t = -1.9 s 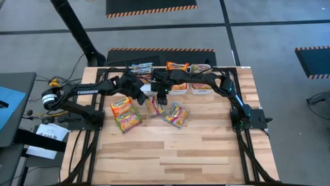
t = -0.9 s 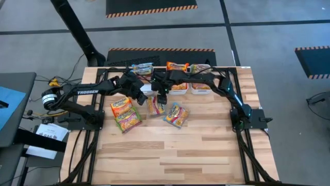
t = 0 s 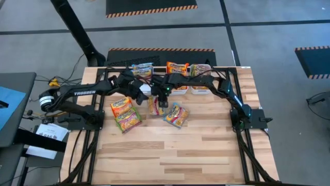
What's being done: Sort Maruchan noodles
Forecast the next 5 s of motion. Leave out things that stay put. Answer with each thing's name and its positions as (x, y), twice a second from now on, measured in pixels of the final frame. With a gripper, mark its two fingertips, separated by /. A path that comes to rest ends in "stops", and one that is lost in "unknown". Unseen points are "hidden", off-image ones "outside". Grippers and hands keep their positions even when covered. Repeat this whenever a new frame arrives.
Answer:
blue Maruchan noodle packet: (156, 106) (158, 106) (159, 106) (160, 106) (160, 106) (160, 106) (162, 106) (164, 106) (163, 104) (162, 103) (160, 95)
robot's left gripper: (149, 98)/(149, 98) (148, 97)/(148, 97) (148, 98)/(148, 98) (147, 98)/(148, 99) (146, 97)/(149, 98) (148, 102)/(151, 102) (152, 106)/(155, 107) (154, 110)/(156, 110) (156, 112)/(156, 112) (156, 104)/(156, 104) (154, 92)/(154, 92)
robot's right gripper: (160, 101)/(160, 96) (162, 100)/(162, 100) (161, 94)/(161, 94) (163, 88)/(163, 87) (172, 71)/(172, 70) (178, 64)/(178, 63) (178, 65)/(178, 64) (178, 65)/(179, 64) (179, 65)/(179, 64) (181, 66)/(181, 64) (173, 66)/(175, 61)

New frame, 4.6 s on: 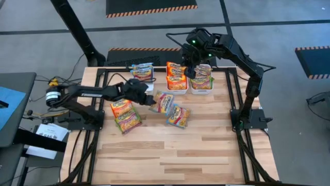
blue Maruchan noodle packet: (162, 103) (160, 93) (158, 83) (157, 80) (156, 78) (156, 77) (156, 77) (162, 91) (167, 105) (167, 112) (168, 120)
robot's left gripper: (156, 103)/(156, 103) (153, 90)/(153, 90) (152, 82)/(152, 82) (151, 80)/(151, 80) (151, 77)/(151, 77) (151, 77)/(151, 77) (151, 78)/(152, 78) (151, 79)/(152, 80) (153, 89)/(153, 90) (155, 98)/(155, 99) (155, 107)/(154, 108)
robot's right gripper: (181, 66)/(181, 64) (171, 66)/(172, 62) (165, 69)/(168, 66) (165, 71)/(169, 69) (163, 76)/(166, 73) (163, 74)/(164, 73) (164, 73)/(164, 73) (172, 83)/(172, 82) (170, 97)/(169, 96) (172, 102)/(172, 101) (172, 111)/(171, 111)

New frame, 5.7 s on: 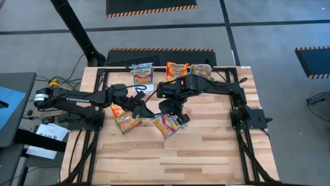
blue Maruchan noodle packet: (167, 126) (166, 128) (165, 124) (164, 121) (163, 116) (159, 106) (154, 88) (148, 70) (144, 62) stops
robot's left gripper: (155, 115)/(155, 116) (158, 119)/(157, 120) (160, 125)/(160, 126) (160, 125)/(160, 125) (156, 116)/(156, 116) (157, 106)/(157, 106) (153, 86)/(153, 86) (145, 65)/(145, 65) (142, 58)/(142, 58) (146, 54)/(146, 54) (146, 57)/(146, 57)
robot's right gripper: (168, 116)/(168, 116) (166, 117)/(165, 116) (169, 119)/(168, 119) (168, 119)/(167, 117) (173, 109)/(172, 105) (178, 89)/(177, 84) (181, 77)/(182, 73) (183, 73)/(183, 69) stops

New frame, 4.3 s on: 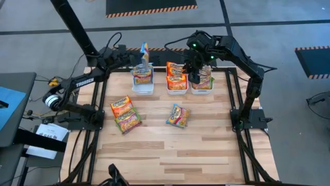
blue Maruchan noodle packet: (144, 58) (144, 61) (144, 64) (145, 65) (146, 66) (145, 69) (144, 72) (144, 74) (144, 76) stops
robot's left gripper: (144, 53)/(144, 53) (146, 56)/(146, 56) (145, 61)/(145, 61) (144, 64)/(144, 64) (142, 68)/(143, 68) (137, 75)/(138, 74) (135, 80)/(137, 79) (136, 78)/(137, 77) (132, 85)/(133, 84) (131, 75)/(133, 75) (136, 76)/(137, 76)

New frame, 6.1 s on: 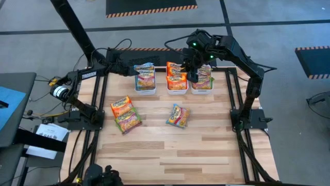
robot's left gripper: (139, 73)/(140, 73) (136, 70)/(137, 70) (139, 60)/(139, 60) (137, 73)/(137, 73) (140, 73)/(141, 74) (124, 91)/(127, 93) (122, 96)/(125, 98) (122, 100)/(125, 101) (124, 105)/(125, 106) (126, 103)/(126, 103) (127, 103)/(127, 103)
robot's right gripper: (181, 72)/(181, 67) (181, 72)/(181, 67) (181, 71)/(182, 66) (178, 79)/(179, 74) (176, 90)/(177, 86) (175, 100)/(176, 95) (169, 109)/(170, 104) (168, 111)/(168, 107) (168, 111)/(168, 107) (167, 111)/(168, 106) (162, 108)/(162, 103)

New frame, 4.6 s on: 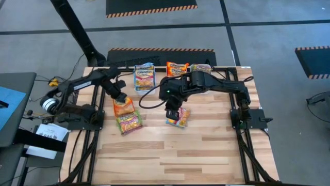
orange Maruchan noodle packet: (124, 106) (128, 105) (132, 103) (135, 102) (136, 102) (139, 101) (143, 101) (146, 101) (156, 99) (162, 91) (168, 84)
robot's left gripper: (125, 102)/(125, 102) (128, 103)/(128, 103) (133, 101)/(133, 101) (135, 100)/(135, 100) (136, 99)/(136, 99) (138, 98)/(138, 98) (143, 96)/(143, 96) (143, 94)/(143, 95) (146, 87)/(147, 88) (147, 83)/(147, 84) (147, 80)/(148, 81)
robot's right gripper: (166, 110)/(166, 106) (161, 108)/(160, 103) (152, 108)/(151, 103) (148, 106)/(148, 100) (145, 103)/(145, 96) (144, 100)/(144, 93) (144, 100)/(144, 94) (144, 99)/(144, 98) (156, 98)/(156, 98) (172, 80)/(172, 80) (178, 80)/(178, 80)

